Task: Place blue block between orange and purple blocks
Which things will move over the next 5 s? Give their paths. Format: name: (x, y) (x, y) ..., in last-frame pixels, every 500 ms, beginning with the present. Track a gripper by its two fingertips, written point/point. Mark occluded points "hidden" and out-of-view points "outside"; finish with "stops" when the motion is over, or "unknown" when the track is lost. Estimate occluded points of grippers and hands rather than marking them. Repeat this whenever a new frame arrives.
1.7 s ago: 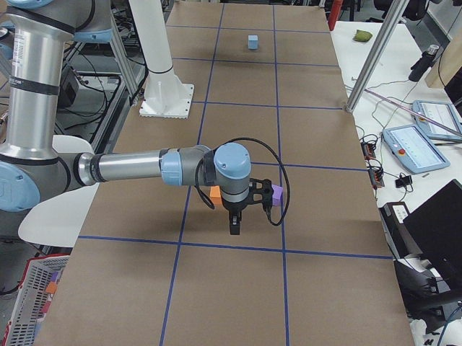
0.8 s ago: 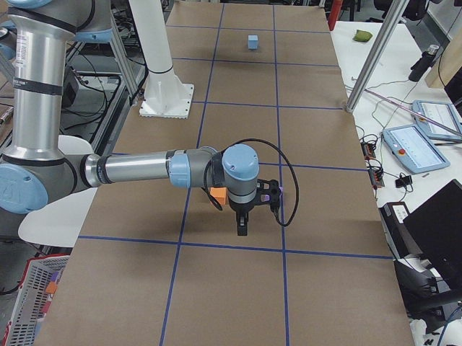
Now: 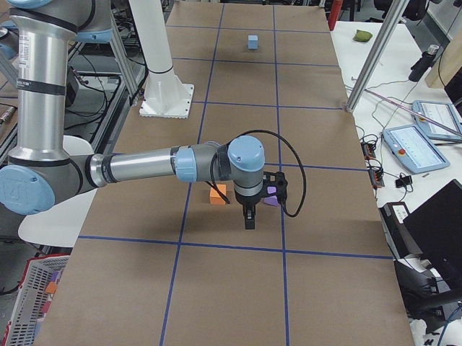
light blue block: (253, 42) (253, 42) (253, 42) (253, 42) (253, 41) (253, 38) (253, 35) (253, 49) (254, 75) (254, 93) (253, 97)
robot's left gripper: (263, 2)/(263, 8) (258, 21)/(259, 28) (254, 31)/(254, 39) (253, 33)/(253, 41) (254, 37)/(254, 44) (252, 39)/(251, 44) (252, 32)/(252, 37) (255, 59)/(256, 64) (256, 83)/(257, 89) (255, 92)/(256, 99) (254, 96)/(253, 103)
robot's right gripper: (249, 200)/(250, 225) (249, 199)/(250, 225) (250, 198)/(251, 223) (250, 197)/(252, 223) (251, 197)/(252, 222) (251, 195)/(252, 221) (250, 195)/(251, 220) (253, 187)/(254, 212) (280, 143)/(280, 166) (288, 98)/(287, 118) (284, 77)/(281, 96)

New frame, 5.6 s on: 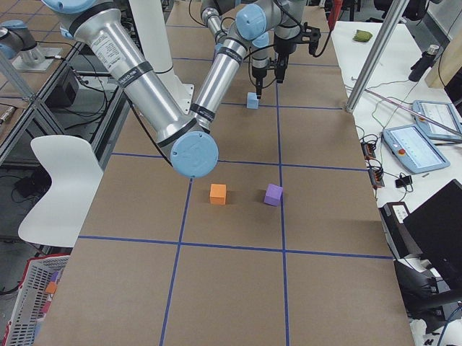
light blue block: (253, 100) (253, 100) (253, 100) (253, 100) (253, 100) (253, 100) (253, 100) (254, 101) (259, 102) (260, 121) (259, 151)
robot's left gripper: (259, 89)/(258, 99) (271, 66)/(272, 75) (279, 38)/(278, 46) (284, 19)/(282, 27) (284, 11)/(282, 19) (284, 11)/(281, 19) (282, 10)/(279, 18) (280, 2)/(276, 11) outside outside outside
robot's right gripper: (283, 64)/(280, 83) (276, 52)/(273, 69) (262, 54)/(260, 68) (258, 70)/(257, 82) (254, 85)/(253, 96) (253, 93)/(252, 103) (252, 97)/(252, 107) (253, 95)/(253, 102) (258, 98)/(259, 106) (265, 126)/(267, 136) (261, 159)/(263, 170)

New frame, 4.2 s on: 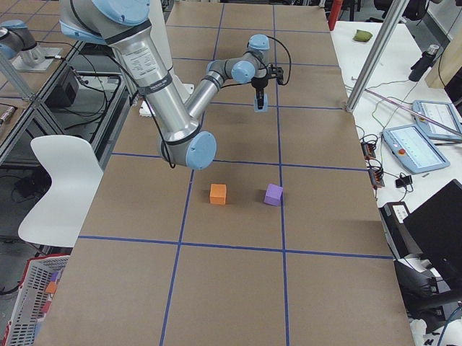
light blue block: (261, 103) (260, 132) (259, 161) (257, 185) (251, 187) (249, 189) (248, 192) hidden hidden hidden hidden
robot's right gripper: (261, 106)/(262, 115) (266, 139)/(267, 149) (260, 169)/(261, 179) (255, 180)/(256, 191) (249, 183)/(250, 194) (248, 187)/(248, 198) (249, 180)/(250, 196) (253, 171)/(254, 189) (252, 188)/(259, 210) (236, 211)/(242, 236) (230, 221)/(232, 247)

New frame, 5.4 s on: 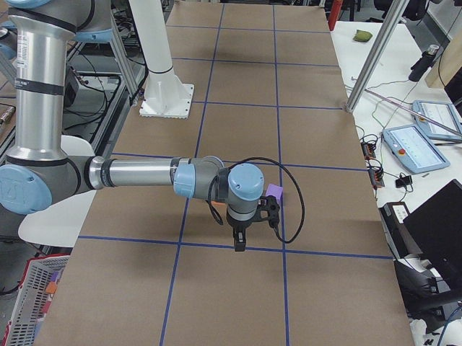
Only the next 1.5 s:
robot's right gripper: (236, 219)/(238, 246) (244, 221)/(246, 247) (247, 219)/(251, 245) (251, 213)/(255, 238)

